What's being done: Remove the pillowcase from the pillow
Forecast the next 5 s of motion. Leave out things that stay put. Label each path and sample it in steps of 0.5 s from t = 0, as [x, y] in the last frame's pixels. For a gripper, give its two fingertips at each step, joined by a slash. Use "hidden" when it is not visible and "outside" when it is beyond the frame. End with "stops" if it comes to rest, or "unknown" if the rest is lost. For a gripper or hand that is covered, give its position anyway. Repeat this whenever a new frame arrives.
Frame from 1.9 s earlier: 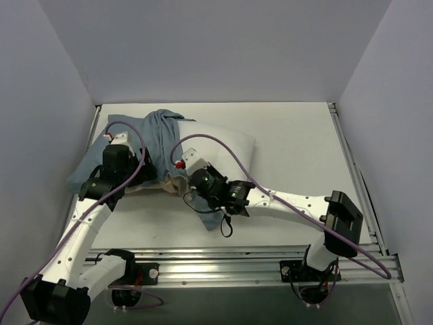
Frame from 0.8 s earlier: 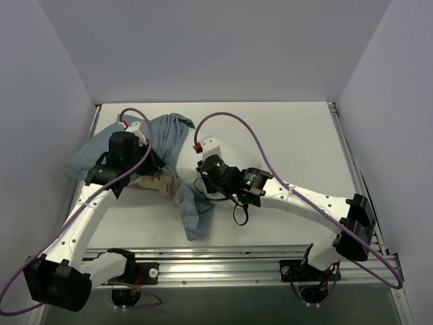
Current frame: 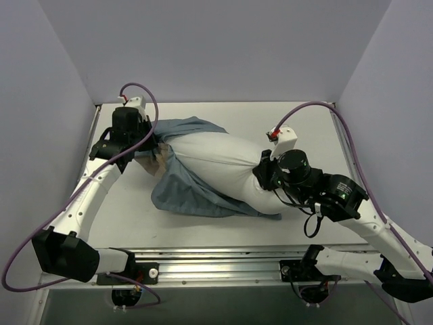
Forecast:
white pillow: [223, 169] [240, 161] [212, 173] [206, 191] [206, 192] [203, 198] [203, 199] [206, 201] [234, 191] [228, 176] [217, 158]
blue and tan pillowcase: [188, 173] [189, 167] [177, 163] [164, 167] [157, 171] [158, 172] [159, 174] [159, 176] [169, 174] [163, 176] [157, 181]
robot's left gripper: [156, 139]/[156, 139] [157, 124]/[157, 123] [142, 136]/[162, 132] [165, 124]/[186, 128] [184, 123]/[204, 129] [182, 123]/[202, 130] [181, 125]/[201, 132] [191, 135]/[191, 135] [153, 121]/[153, 121] [145, 117]/[145, 117] [150, 123]/[174, 122]
robot's right gripper: [254, 170]/[257, 169] [254, 147]/[257, 146] [224, 184]/[228, 182] [227, 166]/[249, 159] [217, 170]/[232, 166] [212, 170]/[213, 168] [214, 168]/[216, 167] [213, 170]/[215, 167] [239, 168]/[242, 166] [267, 158]/[269, 157] [220, 187]/[238, 172]

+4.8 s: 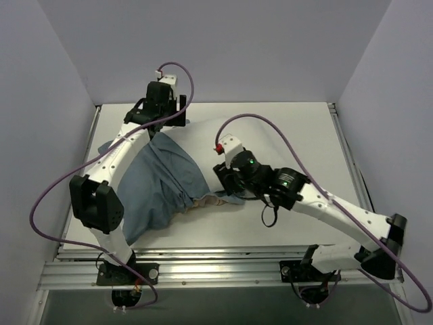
white pillow: [216, 159] [217, 156] [220, 159] [223, 162] [223, 163] [223, 156] [219, 154] [216, 162] [217, 166] [219, 168] [230, 170]
blue and tan pillowcase: [157, 183] [156, 177] [162, 157] [168, 137] [168, 133] [165, 128] [164, 129] [163, 133] [163, 135] [165, 137] [170, 144]
robot's left gripper: [161, 116]/[181, 117] [144, 164]/[166, 159] [144, 149]/[165, 145] [137, 128]/[161, 125] [106, 164]/[130, 155] [106, 164]/[130, 156] [120, 163]/[143, 157] [129, 153]/[148, 141] [130, 146]/[144, 129] [130, 133]/[138, 124] [115, 121]/[115, 120]
robot's right gripper: [223, 179]/[236, 169] [235, 158]/[258, 150] [213, 188]/[232, 178] [192, 200]/[214, 182] [195, 195]/[209, 176] [210, 178]/[212, 176] [201, 158]/[203, 157] [205, 162]/[208, 160] [208, 162]/[210, 161] [210, 165]/[212, 164] [223, 168]/[225, 167]

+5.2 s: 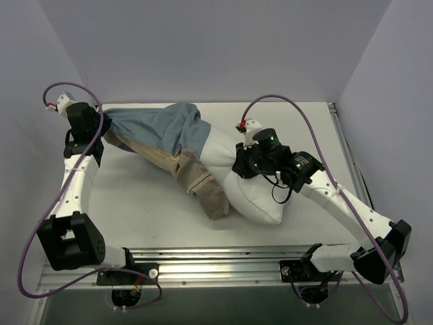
white pillow: [235, 171] [265, 172] [274, 171] [297, 183] [267, 180] [230, 155] [237, 125] [255, 136] [239, 149] [234, 153] [234, 153]
blue and tan pillowcase: [172, 148] [177, 154] [166, 156] [156, 158] [151, 160] [142, 156] [153, 155] [166, 165] [161, 168] [161, 173] [161, 175]
robot's left gripper: [104, 116]/[105, 116] [92, 111]/[92, 111] [77, 96]/[77, 96] [67, 98]/[67, 98] [93, 100]/[93, 100] [119, 157]/[119, 157] [150, 182]/[150, 182] [181, 195]/[181, 195] [190, 189]/[191, 189] [156, 146]/[177, 141] [86, 147]/[115, 138]
robot's right gripper: [234, 168]/[236, 167] [264, 153]/[267, 152] [297, 155]/[300, 154] [317, 165]/[320, 163] [287, 157]/[290, 156] [258, 151]/[261, 151] [265, 109]/[267, 109] [267, 126]/[270, 126] [218, 166]/[220, 166] [209, 139]/[231, 136] [308, 103]/[338, 115]

